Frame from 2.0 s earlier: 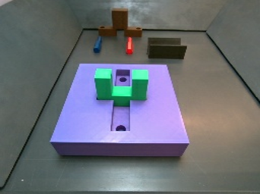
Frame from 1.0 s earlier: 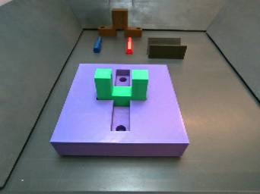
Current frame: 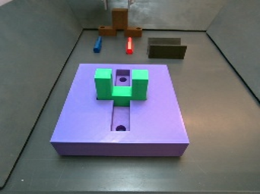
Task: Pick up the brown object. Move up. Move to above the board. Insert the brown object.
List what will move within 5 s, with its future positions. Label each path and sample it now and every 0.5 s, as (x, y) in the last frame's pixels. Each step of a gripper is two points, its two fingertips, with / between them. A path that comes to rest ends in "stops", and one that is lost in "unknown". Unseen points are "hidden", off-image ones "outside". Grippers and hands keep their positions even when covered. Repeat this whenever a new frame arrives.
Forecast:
gripper: (128, 10)/(107, 8) (127, 19)/(106, 17) (121, 19)/(112, 18) (119, 19)/(110, 18) (121, 18)/(111, 17) (121, 9)/(111, 9) outside outside outside outside outside

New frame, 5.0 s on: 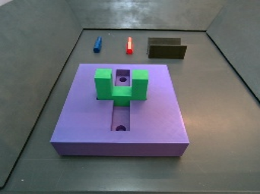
brown T-shaped block: hidden hidden hidden (123, 23) (124, 26) (124, 32) (123, 48) (122, 63) (122, 76) (121, 86) (121, 88)
gripper: outside outside outside (129, 3)/outside (126, 7)/outside (122, 11)/(119, 3) (120, 39)/(122, 29) (116, 49)/(118, 38) (122, 63)/(124, 52) (123, 75)/(125, 63) (120, 77)/(122, 65)

